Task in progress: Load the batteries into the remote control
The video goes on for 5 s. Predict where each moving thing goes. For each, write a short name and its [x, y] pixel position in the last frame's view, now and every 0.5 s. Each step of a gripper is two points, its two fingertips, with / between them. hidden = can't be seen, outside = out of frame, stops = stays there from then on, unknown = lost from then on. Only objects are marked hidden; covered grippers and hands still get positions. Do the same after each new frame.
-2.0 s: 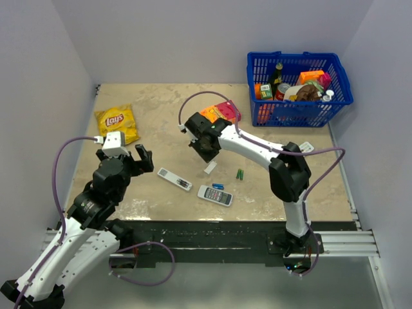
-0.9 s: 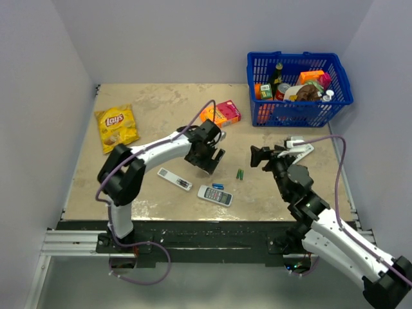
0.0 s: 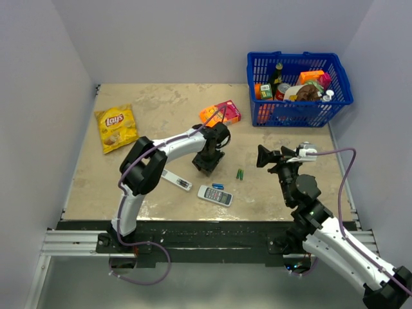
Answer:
slim white remote control: [174, 179] [174, 179] [174, 179] [174, 179] [174, 179] [174, 179] [174, 179] [174, 179] [175, 179] [177, 171] [178, 164]
robot's left gripper: [200, 170]/[209, 175] [199, 160]/[209, 167] [197, 153]/[206, 162] [200, 158]/[208, 166] [207, 170]/[217, 176] [206, 160]/[219, 164] [137, 148]/[160, 143] [111, 159]/[134, 150] [114, 159]/[136, 151] [134, 164]/[152, 156] [163, 161]/[176, 157]
robot's right gripper: [259, 145]/[281, 146] [258, 145]/[280, 146] [258, 146]/[279, 146] [257, 146]/[279, 146] [254, 147]/[275, 147] [238, 143]/[260, 140] [206, 158]/[225, 151] [175, 184]/[187, 171] [182, 187]/[188, 179] [189, 185]/[193, 179] [185, 177]/[190, 172]

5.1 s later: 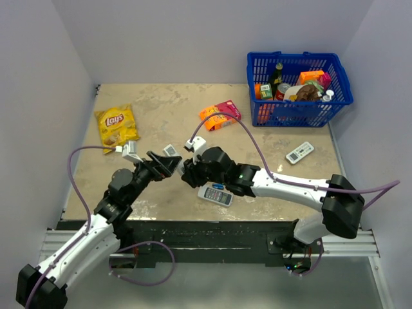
slim white remote control: [178, 162] [178, 162] [162, 158] [146, 153] [137, 151] stops
robot's left gripper: [168, 160]/[180, 157] [174, 160]/[181, 157] [176, 158]/[179, 157] [144, 140]/[149, 140] [133, 146]/[139, 146] stops
robot's right gripper: [184, 176]/[189, 171] [183, 177]/[189, 172] [181, 179]/[191, 171] [201, 158]/[219, 154] [207, 168]/[222, 165] [208, 171]/[220, 169] [209, 170]/[219, 168] [213, 169]/[222, 168] [214, 170]/[221, 169] [218, 170]/[225, 168] [217, 171]/[225, 169]

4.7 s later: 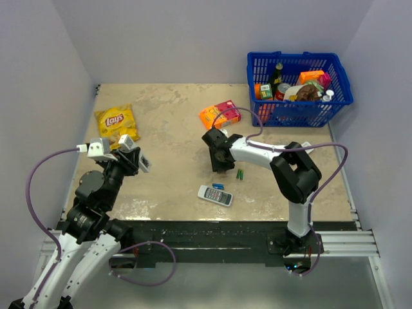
slim white remote control: [135, 153] [135, 153] [137, 154] [139, 154] [141, 154] [153, 158] [166, 162] [179, 166] [183, 170] [186, 173] [186, 174]
robot's left gripper: [133, 147]/[138, 147] [133, 147]/[138, 146] [133, 147]/[138, 146] [137, 147]/[142, 147] [139, 148]/[144, 147] [158, 158]/[162, 157] [171, 163]/[174, 162] [178, 161]/[180, 161] [182, 162]/[185, 161] [184, 168]/[187, 166] [186, 171]/[188, 169]
robot's right gripper: [218, 170]/[225, 169] [217, 171]/[224, 169] [215, 170]/[223, 169] [215, 170]/[224, 168] [216, 169]/[221, 167] [218, 169]/[223, 168] [222, 172]/[226, 170] [218, 169]/[222, 166] [212, 168]/[215, 165] [203, 172]/[207, 169] [199, 178]/[202, 175]

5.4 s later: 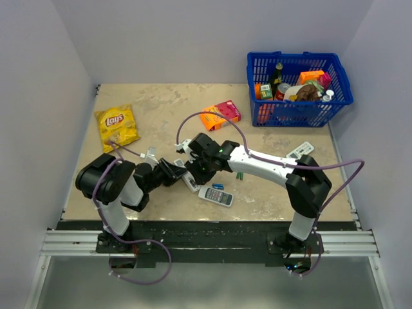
robot's left gripper: [186, 171]/[188, 169] [186, 166]/[187, 165] [185, 165]/[187, 163] stops

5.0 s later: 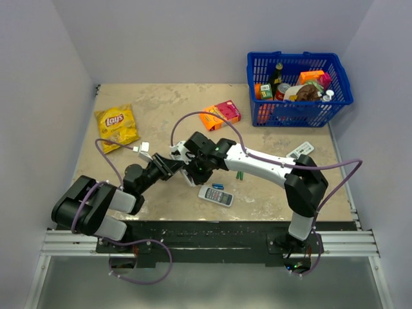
slim white remote control: [183, 169] [183, 168] [182, 167] [184, 170] [187, 176] [184, 171] [179, 163] [175, 159] [174, 161] [175, 169] [185, 172]
small white battery cover: hidden hidden hidden hidden hidden hidden hidden hidden [202, 150] [209, 162] [208, 165]
robot's left gripper: [184, 162]/[185, 161] [184, 161]/[185, 159] [183, 158]/[184, 157] [185, 167]/[187, 165] [186, 171]/[188, 169] [182, 171]/[184, 169] [178, 151]/[180, 151] [173, 155]/[176, 154] [173, 155]/[176, 155] [173, 164]/[176, 163] [167, 169]/[179, 165]
robot's right gripper: [196, 183]/[196, 183] [197, 184]/[197, 184] [197, 183]/[197, 183] [195, 178]/[195, 178] [197, 179]/[197, 179] [204, 156]/[211, 150] [204, 154]/[212, 145] [207, 156]/[213, 149] [208, 154]/[211, 150] [216, 165]/[218, 162] [215, 169]/[218, 166]

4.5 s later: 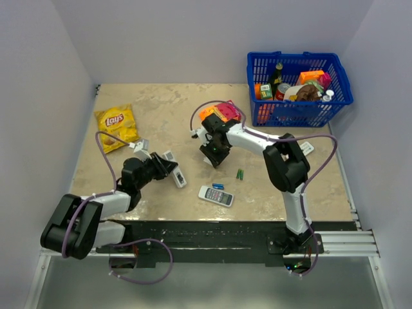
slim white remote control: [174, 169] [184, 172] [188, 173] stops
small white battery cover: [209, 162] [208, 165] [203, 162] [199, 159] [198, 160] [198, 161] [199, 164] [202, 167] [200, 163] hidden hidden
robot's left gripper: [173, 164]/[176, 163] [167, 169]/[179, 165] [167, 163]/[179, 159] [188, 157]/[197, 154] [196, 153]/[198, 152] [197, 150]/[198, 150] [198, 153]/[198, 153] [206, 157]/[206, 157] [199, 147]/[205, 156] [189, 147]/[200, 148] [199, 143]/[210, 142]
robot's right gripper: [216, 165]/[218, 162] [215, 169]/[218, 166] [209, 167]/[212, 164] [204, 164]/[207, 161] [203, 165]/[205, 162] [203, 168]/[208, 160] [205, 175]/[206, 165] [202, 173]/[202, 169] [202, 170]/[202, 170] [203, 156]/[203, 156] [207, 151]/[207, 151]

